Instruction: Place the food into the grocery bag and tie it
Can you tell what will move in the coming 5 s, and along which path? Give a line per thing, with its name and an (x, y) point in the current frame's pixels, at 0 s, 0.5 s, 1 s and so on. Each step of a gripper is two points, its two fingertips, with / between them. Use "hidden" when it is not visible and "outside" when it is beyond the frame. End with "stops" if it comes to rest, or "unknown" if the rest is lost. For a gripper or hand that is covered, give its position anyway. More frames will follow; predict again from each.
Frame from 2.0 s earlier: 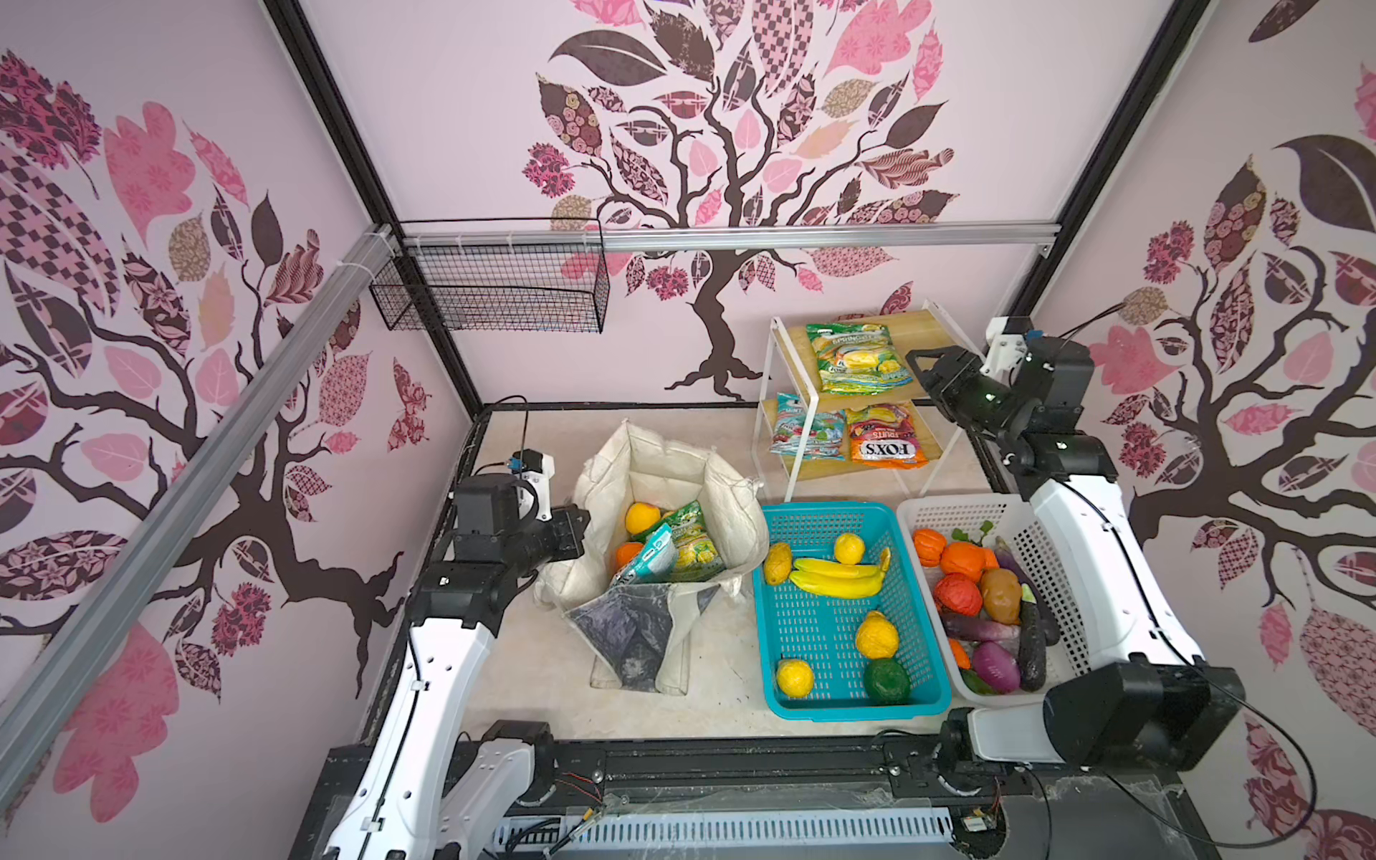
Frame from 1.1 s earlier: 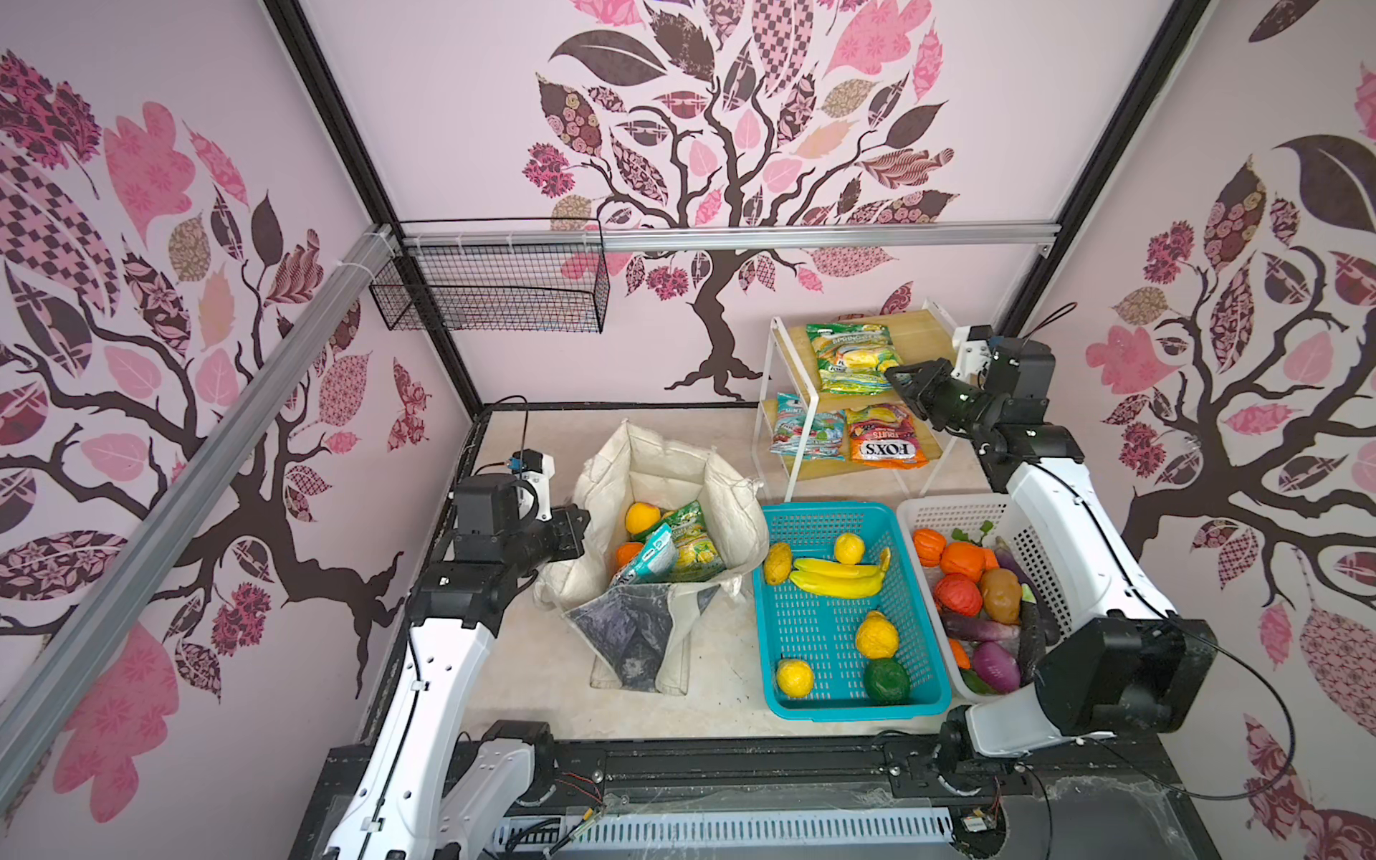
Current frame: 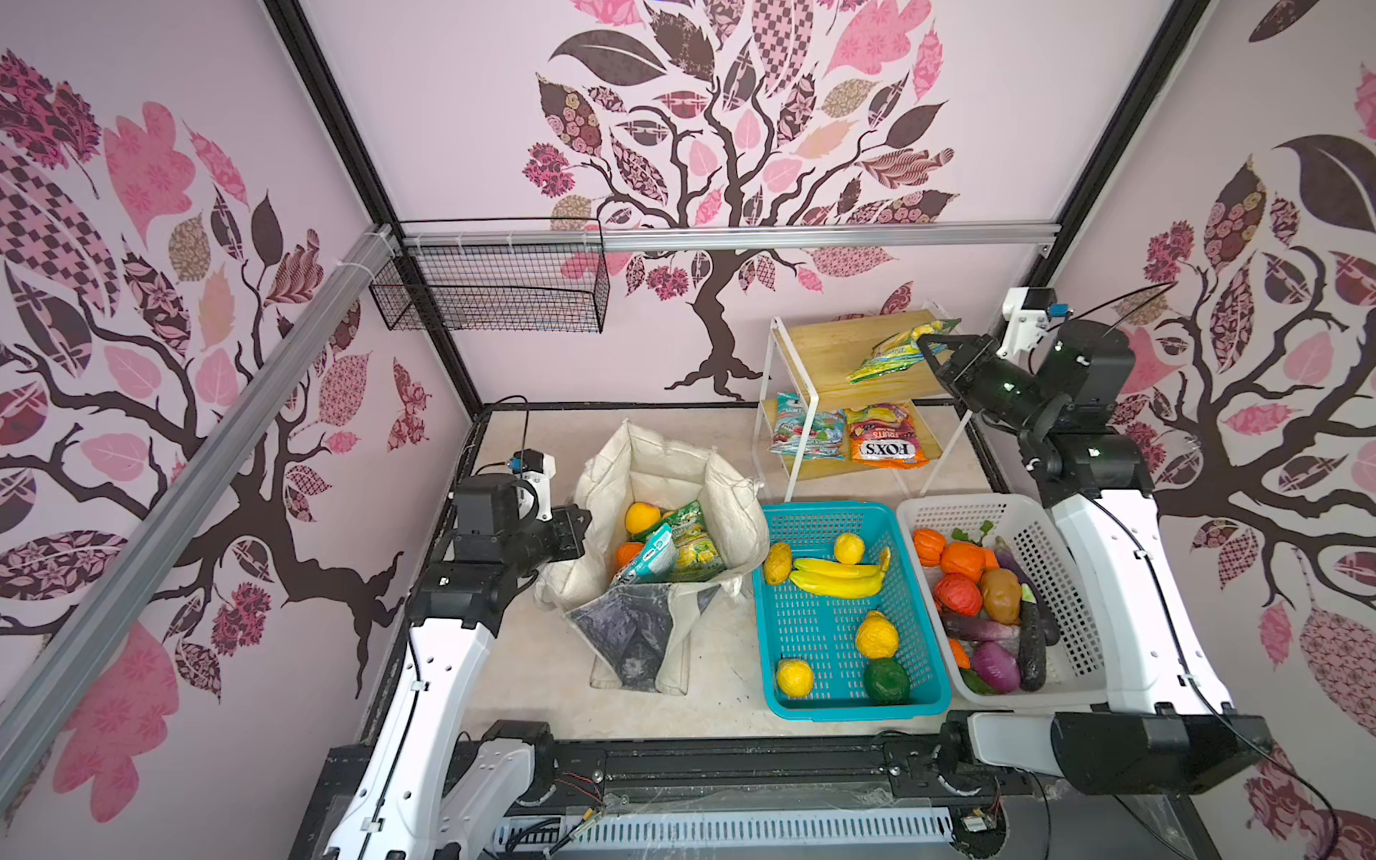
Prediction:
green and yellow snack packet: (901, 348) (894, 353) (735, 396) (695, 496) (689, 538) (694, 550) stops
robot's right gripper: (919, 339)/(920, 341) (913, 342)/(915, 343) (758, 393)/(760, 393) (690, 494)/(692, 494) (687, 529)/(689, 529) (694, 553)/(712, 550) (691, 538)/(744, 529) (734, 521)/(790, 518) (795, 516)/(851, 515) (854, 501)/(908, 524) (936, 511)/(971, 560)

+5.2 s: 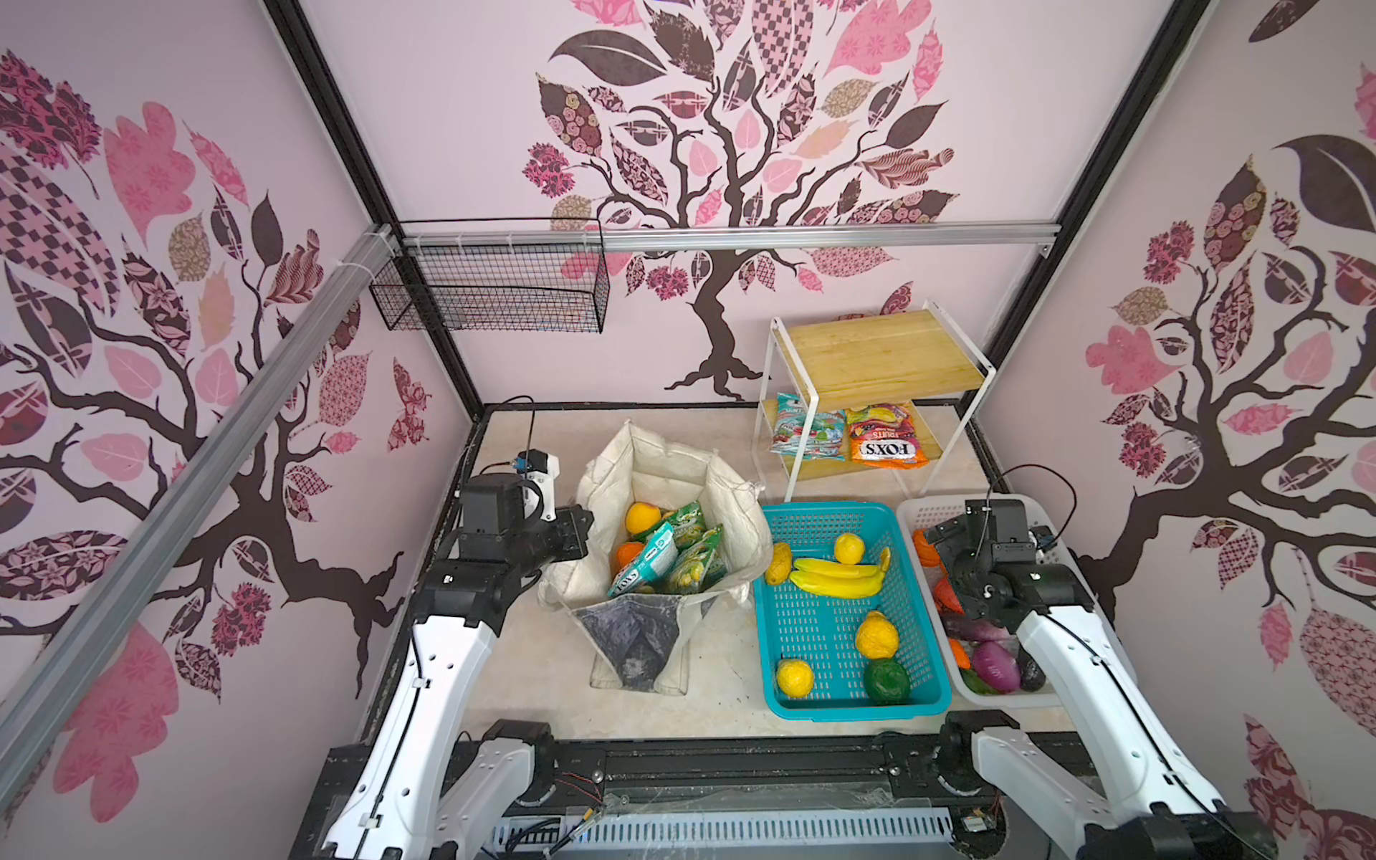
robot's right gripper: (939, 533)/(968, 587) (975, 542)/(1009, 597) (989, 551)/(1027, 603) (987, 554)/(1021, 602) (983, 554)/(1014, 605) (978, 548)/(1006, 600) (976, 546)/(1002, 597) (978, 548)/(1000, 592) (975, 563)/(995, 601) (969, 561)/(1000, 612) (963, 566)/(991, 612)

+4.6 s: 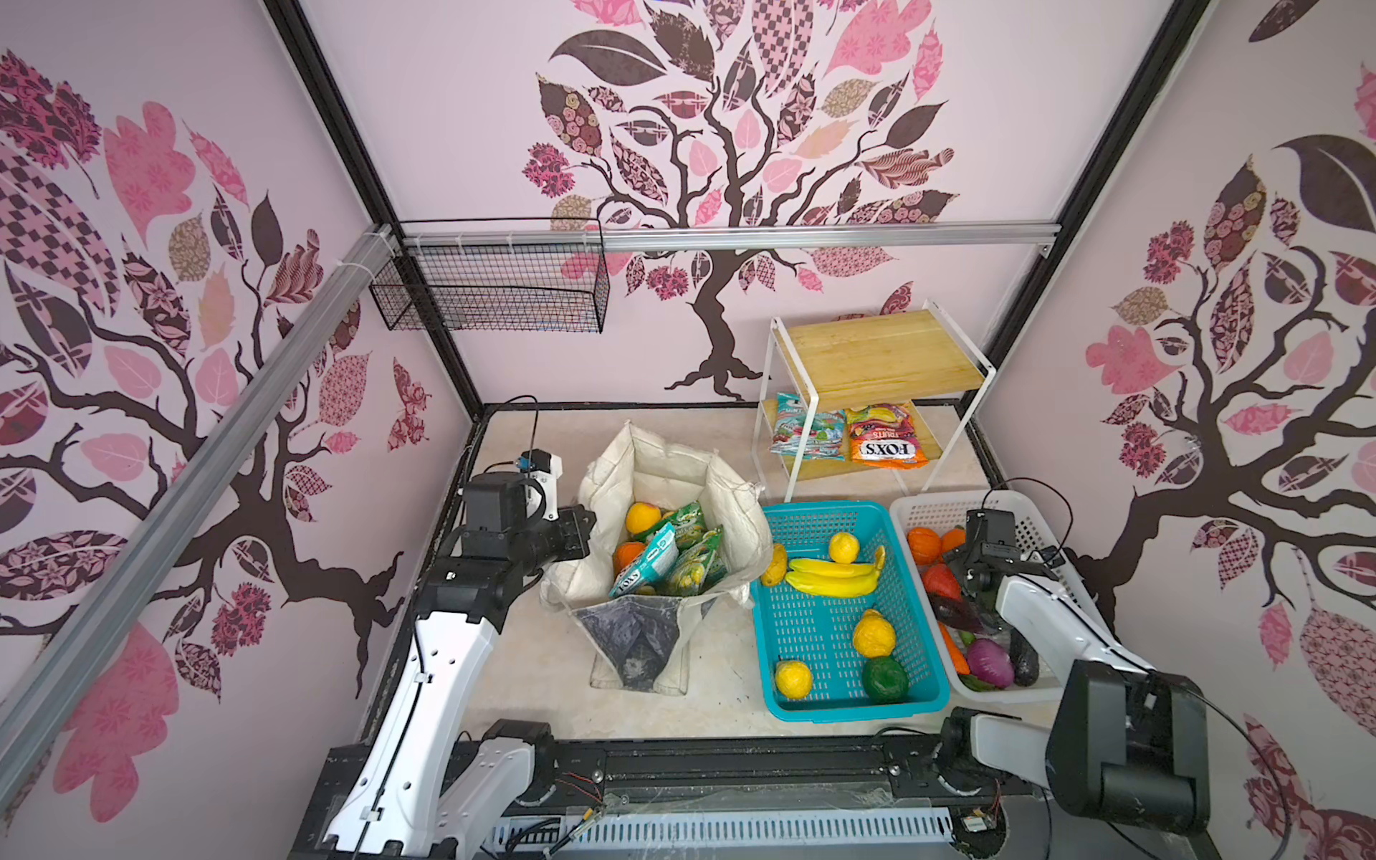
brown potato: hidden hidden hidden hidden hidden (879, 497) (807, 500) (718, 508) (679, 521) (670, 508) (663, 507)
robot's right gripper: (967, 563)/(998, 614) (966, 567)/(990, 606) (973, 569)/(990, 597) (974, 564)/(991, 588) (966, 531)/(985, 554) (897, 510)/(917, 527) (764, 525)/(789, 529) (700, 522)/(724, 522) (662, 551)/(695, 543) (660, 552)/(711, 538) (676, 524)/(729, 509)

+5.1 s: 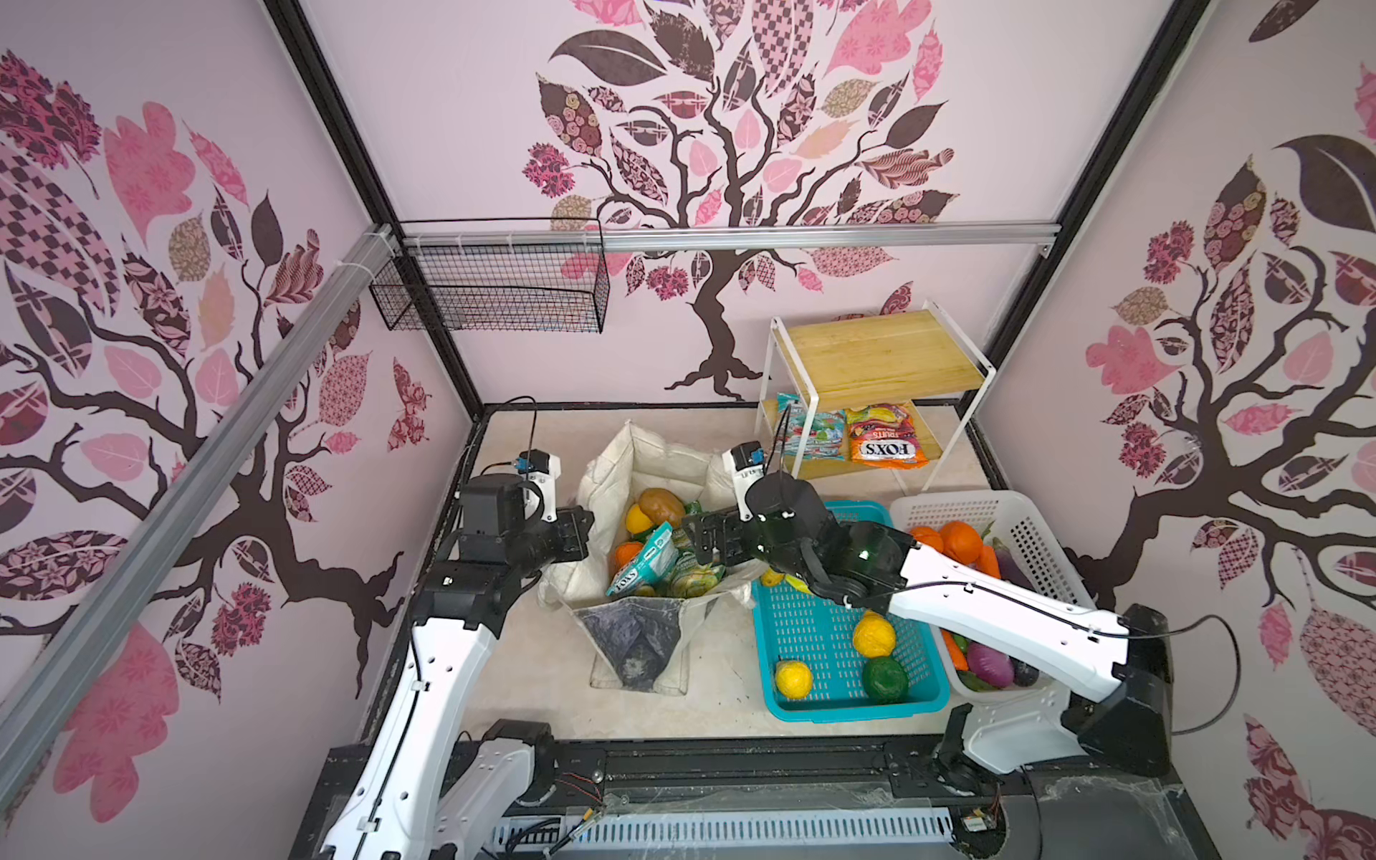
red tomato: hidden hidden (946, 587) (946, 587) (946, 589) (946, 589) (946, 589) (946, 590) (946, 591) (951, 574) (951, 550)
robot's right gripper: (683, 522)/(736, 507) (853, 493)/(903, 502) (892, 531)/(947, 556) (922, 549)/(973, 583) (931, 555)/(981, 588) (931, 561)/(973, 593) (929, 557)/(965, 588) (928, 558)/(965, 593) (933, 562)/(961, 591) (943, 554)/(970, 582) (951, 527)/(980, 555)

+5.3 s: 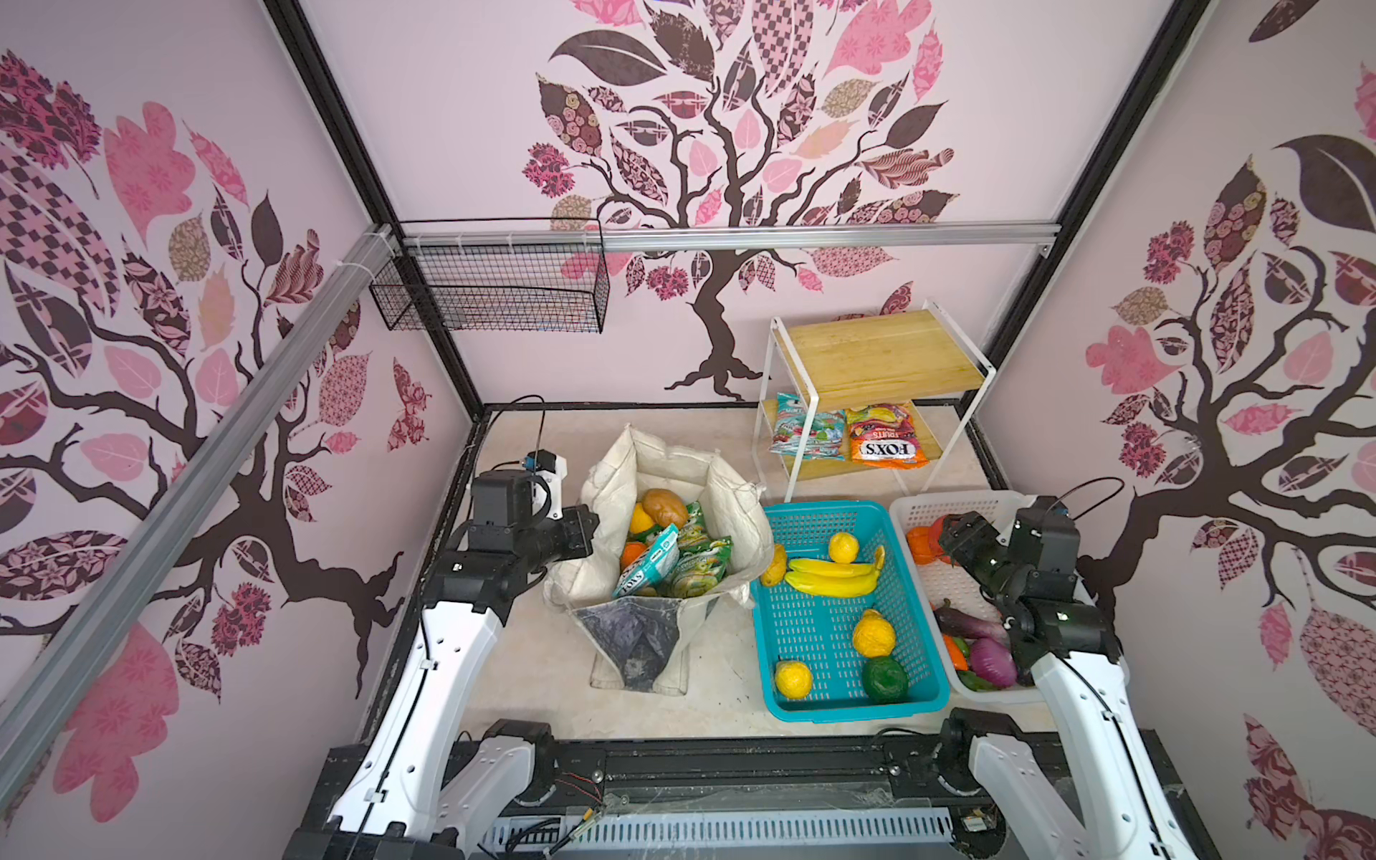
red tomato: (950, 535) (905, 516) hidden hidden hidden (699, 561) (698, 562) (692, 565) (682, 572) stops
robot's left gripper: (595, 520)/(597, 520) (598, 520)/(600, 519) (598, 520)/(600, 520) (598, 520)/(600, 520) (598, 520)/(600, 520) (593, 520)/(595, 520) (589, 521)/(591, 520) (571, 511)/(574, 511) (573, 495)/(575, 495) (567, 502)/(598, 493) (504, 473)/(544, 451)
robot's right gripper: (948, 519)/(976, 546) (902, 499)/(929, 520) (763, 503)/(796, 508) (659, 510)/(697, 507) (647, 532)/(701, 523) (695, 518)/(749, 509) (741, 539)/(770, 536) (750, 515)/(752, 514) (743, 503)/(744, 503) (740, 497)/(741, 497) (765, 506)/(767, 506)

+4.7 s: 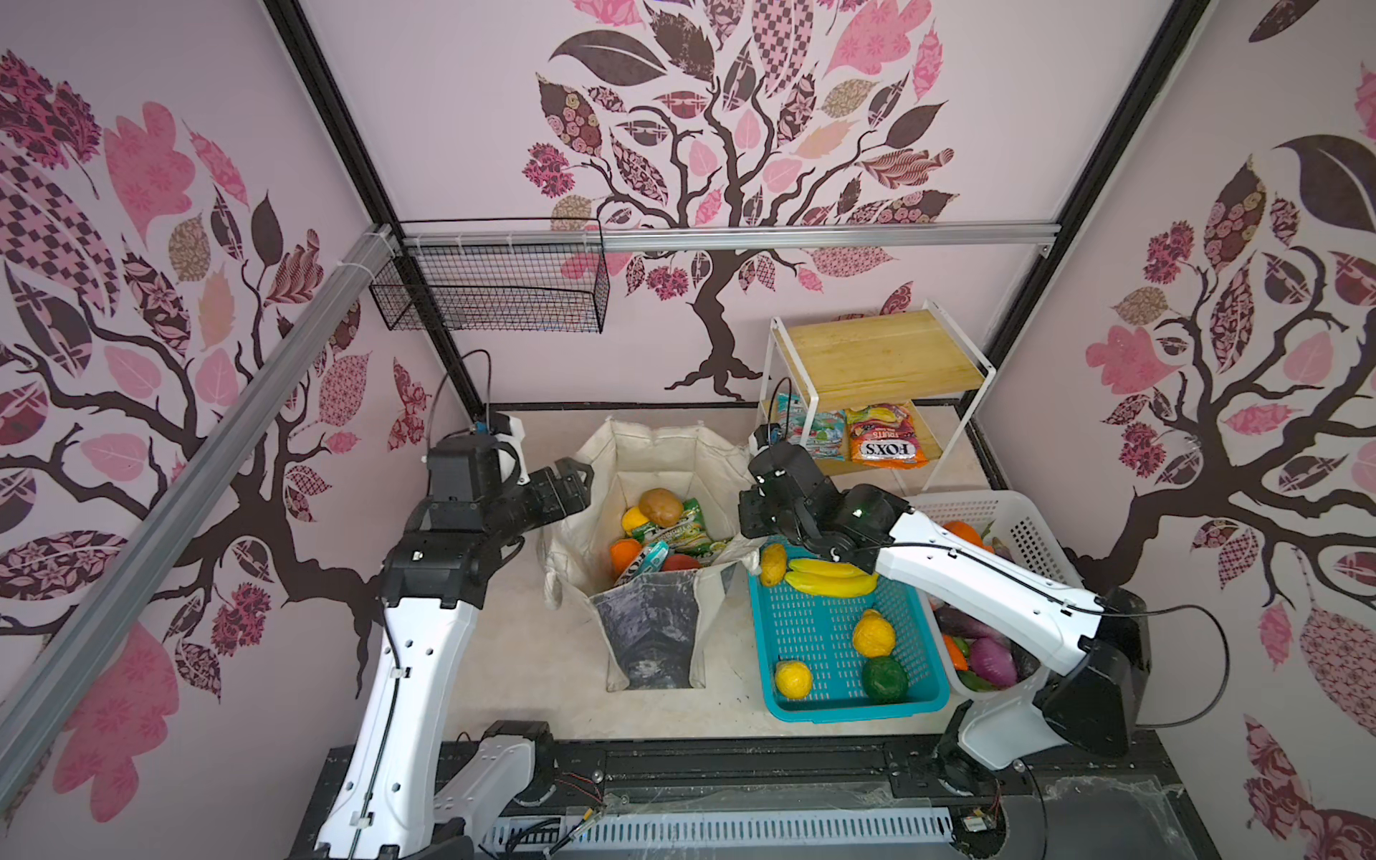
robot's left gripper: (540, 489)/(590, 471) (509, 512)/(537, 494) (537, 578)/(559, 556) (556, 557)/(558, 553) (513, 492)/(516, 490) (507, 497)/(510, 494) (508, 500)/(512, 498) stops
robot's right gripper: (749, 497)/(750, 497) (766, 509)/(768, 509) (765, 513)/(767, 512) (761, 514)/(762, 514) (751, 514)/(769, 513) (800, 510)/(840, 512) (779, 549)/(808, 556) (734, 567)/(759, 572) (735, 551)/(752, 555) (762, 530)/(780, 534) (746, 536)/(763, 540)

